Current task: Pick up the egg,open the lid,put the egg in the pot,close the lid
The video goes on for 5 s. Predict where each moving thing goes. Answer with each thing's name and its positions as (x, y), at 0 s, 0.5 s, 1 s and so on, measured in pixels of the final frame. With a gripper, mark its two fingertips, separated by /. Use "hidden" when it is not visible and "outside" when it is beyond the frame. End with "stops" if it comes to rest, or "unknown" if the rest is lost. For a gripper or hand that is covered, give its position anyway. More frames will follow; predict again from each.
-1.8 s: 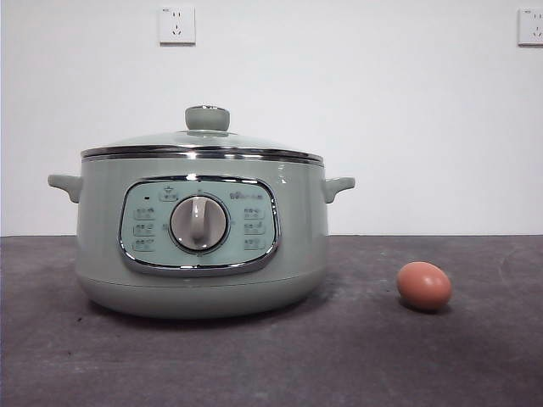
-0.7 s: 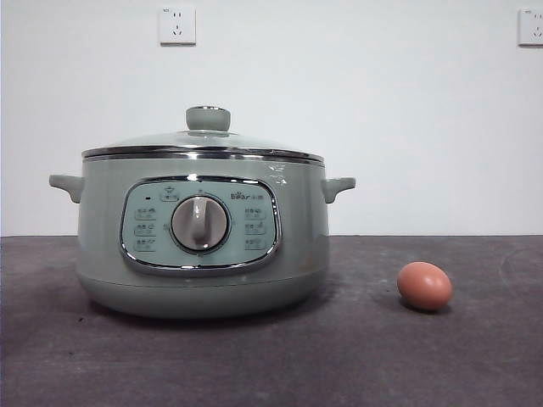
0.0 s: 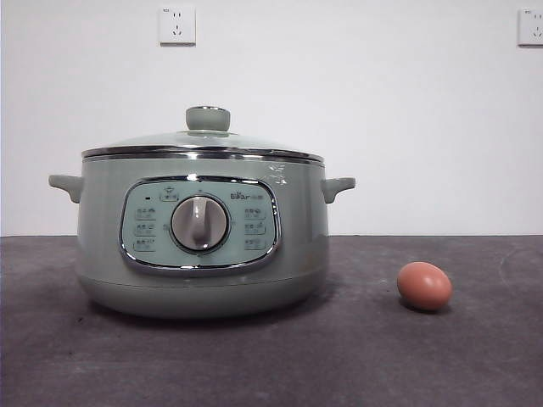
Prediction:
brown egg: (424, 286) (424, 286) (424, 286) (423, 287) (422, 267) (477, 87) (510, 17) (512, 10) (512, 10) (456, 23) (349, 65)
glass pot lid with knob: (204, 142) (204, 142) (204, 142) (204, 142) (204, 142) (204, 142) (204, 142) (204, 142) (204, 142) (153, 56) (120, 3)
left gripper: outside outside outside outside outside (118, 83)/(177, 47) (168, 117)/(228, 96) (185, 129)/(235, 119) (189, 127)/(227, 123) outside outside
right gripper: outside (422, 165)/(501, 189) (381, 271)/(459, 275) (389, 281)/(451, 281) (394, 268)/(443, 265) (447, 84)/(503, 91) (482, 7)/(538, 21) (486, 0)/(541, 15) (486, 0)/(541, 14) (430, 12)/(482, 31) (324, 55)/(370, 73)

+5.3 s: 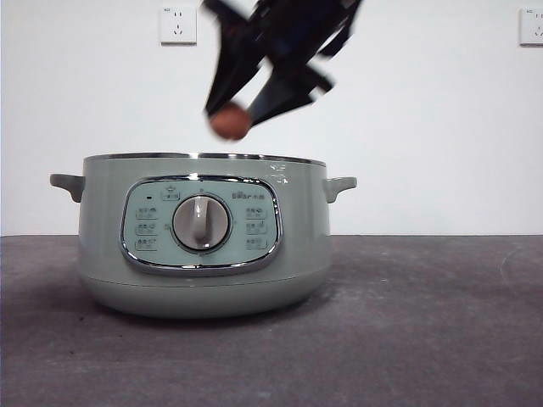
glass pot lid with knob: hidden hidden (57, 0) (109, 15) (174, 91) (201, 131) (206, 139) (205, 141) (203, 141) stops
left gripper: outside outside outside outside (159, 60)/(202, 57) (186, 111)/(225, 108) (190, 125)/(229, 120) (189, 126)/(228, 121) (187, 126)/(226, 122) (185, 127)/(224, 123) (182, 126)/(224, 121)
right gripper: (208, 114)/(249, 125) (182, 212)/(223, 218) (180, 211)/(242, 218) outside outside outside outside outside outside outside outside

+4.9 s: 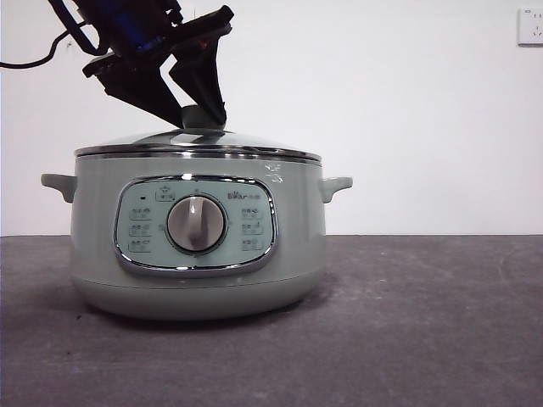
left gripper: (184, 127)/(223, 123) (166, 116)/(231, 104) (119, 52)/(187, 21) outside outside outside outside outside outside outside outside

